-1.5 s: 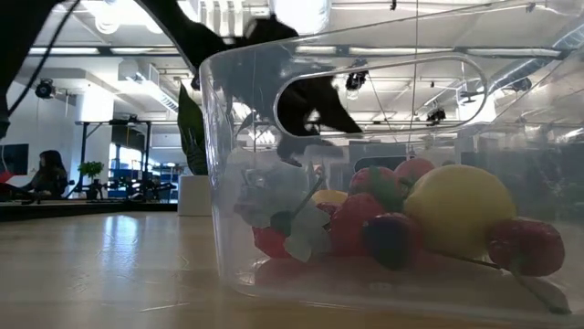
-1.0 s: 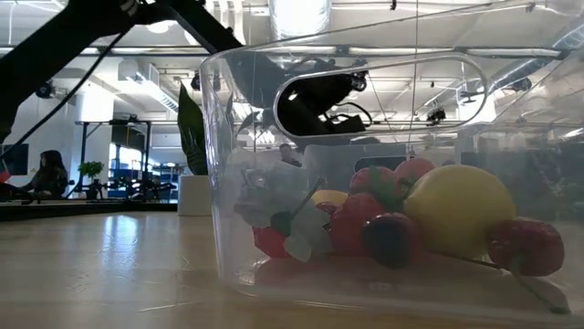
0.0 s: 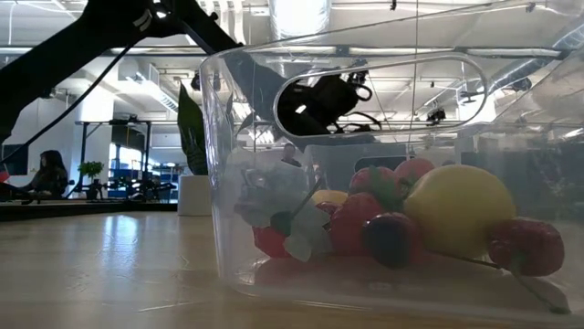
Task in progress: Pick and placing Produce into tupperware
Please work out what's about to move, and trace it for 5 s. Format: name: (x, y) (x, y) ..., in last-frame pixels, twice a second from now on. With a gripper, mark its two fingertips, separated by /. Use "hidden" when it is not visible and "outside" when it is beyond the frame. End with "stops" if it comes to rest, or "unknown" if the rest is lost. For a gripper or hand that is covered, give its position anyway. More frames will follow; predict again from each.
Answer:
orange-red peach: hidden hidden hidden hidden hidden (372, 68) (347, 83) (297, 194) stops
robot's left gripper: (369, 200)/(387, 201) (370, 201)/(382, 202) (374, 202)/(385, 203) (373, 209)/(383, 210) (383, 176)/(386, 176) (372, 70)/(373, 66) (362, 84)/(374, 53) outside outside (216, 65)/(224, 36) (215, 61)/(223, 31)
robot's right gripper: outside outside outside outside outside outside outside outside (444, 113)/(461, 120) (442, 176)/(450, 179) (428, 201)/(436, 203)

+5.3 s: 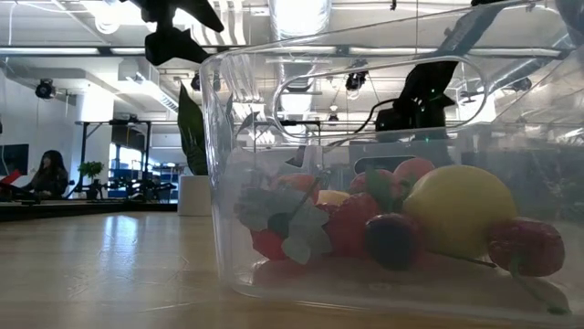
red apple: hidden hidden hidden hidden hidden hidden hidden hidden hidden (412, 82) (447, 69)
robot's left gripper: (215, 62)/(223, 32) (215, 62)/(223, 32) (222, 54)/(231, 22) (220, 64)/(228, 34) (216, 67)/(224, 37) (218, 68)/(226, 39) (217, 69)/(225, 39) (217, 69)/(224, 40) (217, 69)/(224, 40) (217, 69)/(224, 42) (219, 75)/(228, 51)
robot's right gripper: (434, 212)/(441, 212) (435, 213)/(439, 213) (440, 130)/(442, 137) (450, 51)/(442, 86) (419, 103)/(427, 117) (423, 181)/(435, 181) (406, 201)/(422, 200) (411, 211)/(424, 209) (413, 210)/(421, 210) (403, 89)/(404, 103) (455, 46)/(446, 75)

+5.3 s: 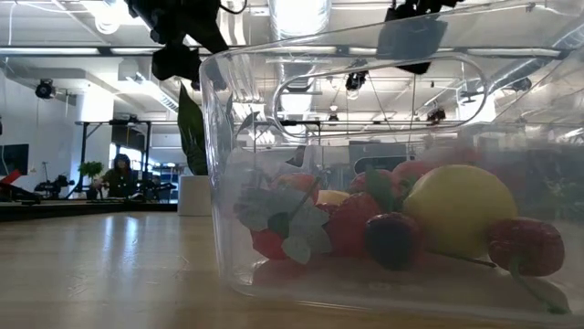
red apple: (451, 164) (476, 182) stops
robot's left gripper: (220, 84)/(231, 60) (221, 38)/(227, 1) outside (162, 23)/outside (149, 67)/(147, 41) (148, 118)/(154, 96) (149, 126)/(156, 106) (149, 134)/(157, 117) (148, 140)/(157, 123) stops
robot's right gripper: (416, 5)/(401, 52) outside outside outside (477, 12)/(466, 40) (463, 36)/(452, 64) (454, 77)/(449, 99) stops

